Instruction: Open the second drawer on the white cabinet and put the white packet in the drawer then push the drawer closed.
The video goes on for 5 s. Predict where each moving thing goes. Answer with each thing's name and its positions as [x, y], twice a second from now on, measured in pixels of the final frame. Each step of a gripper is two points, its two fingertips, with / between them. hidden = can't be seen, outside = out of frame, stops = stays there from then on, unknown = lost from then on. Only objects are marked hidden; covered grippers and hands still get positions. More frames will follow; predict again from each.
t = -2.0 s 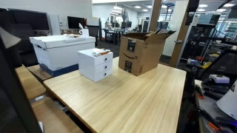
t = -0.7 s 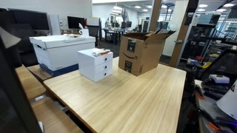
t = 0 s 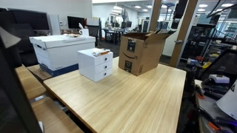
gripper: [172, 29]/[173, 30] [154, 36]/[151, 40] [137, 37]/[132, 42] [128, 41]/[122, 47] [128, 40]/[122, 46] [128, 47]/[120, 54] [121, 52]/[112, 58] [114, 55]/[104, 60] [112, 57]/[102, 61] [110, 59]/[101, 63] [113, 62]/[104, 67]

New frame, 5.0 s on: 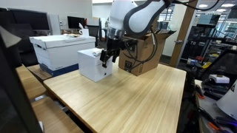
white three-drawer cabinet: [95, 65] [95, 65] [95, 65] [95, 65] [95, 65] [95, 65] [95, 65] [97, 66] [102, 67] stops
white drawer with black knob: [96, 65] [96, 65] [96, 65] [96, 65] [96, 65] [96, 65] [96, 66] [100, 67] [105, 69] [109, 70] [112, 71]
white and orange packet: [101, 52] [101, 52] [101, 52] [101, 52] [101, 52] [101, 53] [101, 53] [104, 54] [109, 55] stops
gripper: [113, 62]/[104, 67] [114, 65]/[106, 70] [114, 65]/[105, 70] [112, 65]/[104, 70] [110, 68]/[105, 71] [107, 69]/[105, 70] [106, 70]/[105, 71] [110, 71]/[109, 72] [117, 73]/[116, 74] [123, 75]/[121, 77] [126, 77]/[125, 78]

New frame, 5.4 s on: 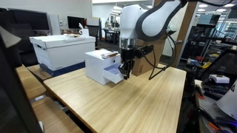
gripper: [127, 78]/[126, 79] [130, 79]/[128, 80] [130, 79]/[129, 80] [132, 77]/[127, 81] [133, 62]/[125, 67] [128, 49]/[118, 52] [127, 44]/[114, 48] [125, 48]/[110, 51] [117, 48]/[101, 47] [113, 51]/[99, 48] [115, 54]/[102, 50]

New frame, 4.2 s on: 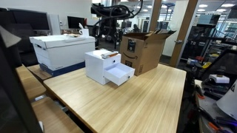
white and orange packet: [110, 55] [110, 55] [110, 55] [110, 55] [110, 55] [111, 55] [112, 55] [112, 52] [116, 55] [120, 58] [123, 62]
gripper: [114, 49]/[99, 46] [114, 53]/[100, 49] [115, 54]/[103, 50] [115, 55]/[104, 51] [116, 56]/[105, 53] [114, 58]/[108, 55] [115, 57]/[110, 56] [115, 55]/[110, 54] [120, 56]/[114, 55] [124, 59]/[119, 58] [126, 65]/[120, 63]

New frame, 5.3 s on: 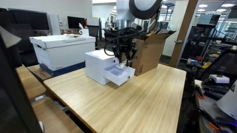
white and orange packet: [124, 64] [125, 67] [125, 68] [124, 68] [123, 69] [122, 69] [123, 69] [122, 69] [121, 70] [119, 74] [119, 74]
gripper: [127, 66]/[121, 65] [128, 69]/[122, 68] [128, 69]/[122, 68] [127, 70]/[121, 69] [126, 71]/[120, 70] [125, 72]/[119, 70] [126, 71]/[121, 70] [124, 71]/[119, 70] [125, 71]/[118, 69] [127, 69]/[115, 67] [127, 65]/[114, 63]

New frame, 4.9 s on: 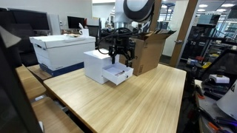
white drawer with black knob: [116, 72] [116, 72] [116, 72] [116, 72] [116, 72] [116, 72] [116, 72] [114, 72] [113, 71] [112, 70] [111, 70]
white and orange packet: [119, 74] [119, 74] [119, 74] [119, 74] [119, 74] [119, 74] [119, 74] [117, 74] [115, 73] [114, 72] [113, 71]
gripper: [127, 67]/[114, 64] [130, 64]/[117, 61] [137, 65]/[122, 63] [136, 67]/[125, 65] [132, 70]/[129, 71] [130, 72]/[130, 72] [128, 74]/[128, 74] [126, 76]/[126, 76] [122, 74]/[122, 74] [120, 71]/[120, 71] [114, 68]/[114, 69]

